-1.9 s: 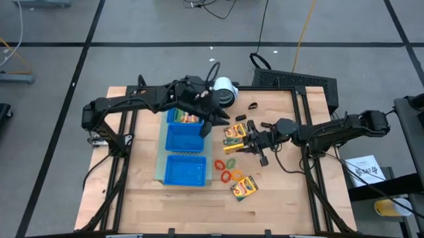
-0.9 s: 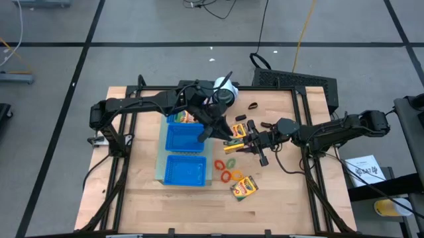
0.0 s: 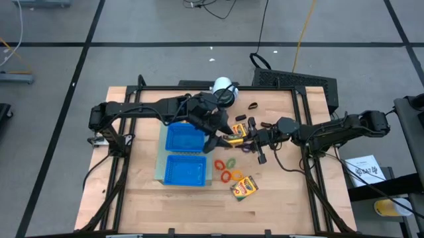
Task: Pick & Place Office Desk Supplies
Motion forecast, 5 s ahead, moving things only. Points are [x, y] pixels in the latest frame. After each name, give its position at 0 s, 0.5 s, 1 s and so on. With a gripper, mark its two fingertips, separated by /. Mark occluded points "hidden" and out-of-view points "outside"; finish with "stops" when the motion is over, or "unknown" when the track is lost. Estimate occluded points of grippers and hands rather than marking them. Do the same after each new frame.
yellow crayon box: [233, 140] [232, 137] [223, 120] [200, 95] [189, 103] [190, 109] [191, 111] [190, 112] [189, 113] stops
robot's left gripper: [234, 135]/[231, 146] [236, 133]/[236, 135] [228, 110]/[228, 111] [196, 88]/[196, 88] [182, 98]/[182, 98] [185, 105]/[185, 105] [184, 105]/[186, 105] [180, 102]/[185, 103] [178, 97]/[184, 100] [191, 102]/[194, 104] [192, 106]/[192, 107]
robot's right gripper: [235, 146]/[235, 144] [234, 143]/[234, 140] [238, 145]/[237, 138] [242, 139]/[241, 133] stops

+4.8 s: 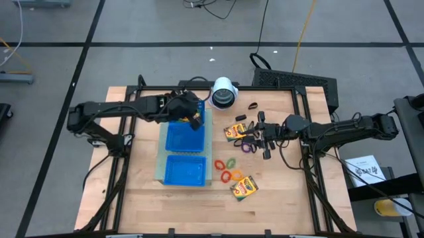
blue plastic basket: [185, 138] [185, 141] [185, 144] [185, 146] [185, 146] [185, 147] [185, 147] [185, 147] [184, 154] stops
blue plastic basket: [185, 171] [185, 173] [185, 175] [185, 177] [185, 180] [185, 184] [186, 200] [188, 187] stops
robot's left gripper: [197, 106]/[197, 106] [189, 111]/[189, 112] [189, 109]/[190, 109] [186, 106]/[187, 106] [190, 122]/[191, 122] [187, 111]/[187, 111] [184, 111]/[184, 111] [191, 138]/[191, 139] [192, 179]/[193, 188] [186, 179]/[185, 191] [187, 164]/[186, 177]

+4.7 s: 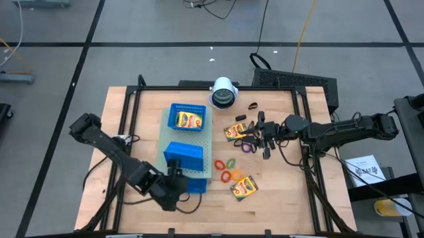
blue plastic basket: [184, 156] [184, 156] [186, 152] [188, 147] [189, 143] stops
blue plastic basket: [189, 184] [189, 184] [189, 184] [189, 184] [189, 184] [189, 184] [189, 182] [188, 183] [188, 183] [186, 187] [184, 192]
robot's left gripper: [187, 178]/[186, 189] [188, 155]/[188, 167] [189, 144]/[190, 156] [188, 183]/[185, 195] [190, 184]/[189, 195] [190, 186]/[190, 194] [189, 190]/[189, 199] [188, 188]/[189, 199] [187, 191]/[187, 197] [184, 200]/[184, 201] [182, 208]/[182, 208]

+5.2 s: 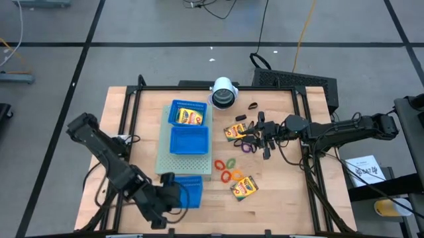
blue plastic basket: [184, 192] [182, 177] [182, 166] [184, 162] [186, 160] stops
robot's left gripper: [181, 205]/[181, 205] [178, 189]/[178, 189] [180, 178]/[180, 178] [183, 173]/[183, 174] [186, 170]/[186, 173] [186, 169]/[186, 176] [185, 167]/[185, 173] [182, 159]/[181, 166] [176, 132]/[176, 139] [173, 117]/[175, 122] [176, 114]/[179, 119]
robot's right gripper: [242, 139]/[241, 134] [242, 139]/[241, 134] [242, 139]/[241, 134] [242, 140]/[241, 134] [242, 140]/[241, 134] [242, 140]/[241, 134] [242, 140]/[241, 134] [242, 140]/[241, 134] [242, 141]/[241, 136] [243, 131]/[245, 126] [231, 129]/[234, 122]

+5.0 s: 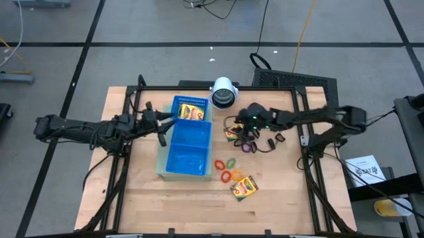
yellow crayon box: [235, 132] [238, 134] [245, 141] [249, 145] [248, 145] [247, 145] [250, 144] [247, 143] [243, 144] [244, 145] [245, 148]
purple hair tie: [246, 147] [249, 151] [257, 160] [264, 168] stops
black hair tie: [238, 142] [241, 145] [251, 153] [258, 157] [258, 157] [258, 157] [258, 157] [258, 157] [258, 157] [258, 157] hidden
robot's right gripper: [231, 129]/[234, 122] [229, 139]/[230, 133] [249, 154]/[249, 149] [248, 140]/[250, 134] [250, 143]/[251, 138] [256, 141]/[256, 141] [250, 134]/[250, 133] [252, 143]/[255, 135] [256, 142]/[256, 142] [251, 145]/[251, 145] [247, 146]/[247, 146]

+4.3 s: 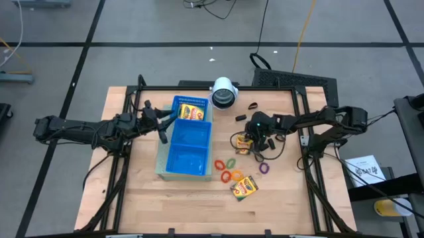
yellow crayon box: [243, 144] [244, 147] [246, 149] [247, 152] [244, 146] [247, 137] [248, 136] [248, 136] stops
robot's right gripper: [253, 141]/[253, 141] [249, 145]/[249, 145] [246, 145]/[246, 143] [256, 165]/[256, 158] [255, 156]/[255, 151] [252, 140]/[254, 134] [244, 142]/[249, 130] [247, 145]/[254, 132] [257, 147]/[264, 136] [259, 144]/[261, 140] [253, 140]/[253, 140]

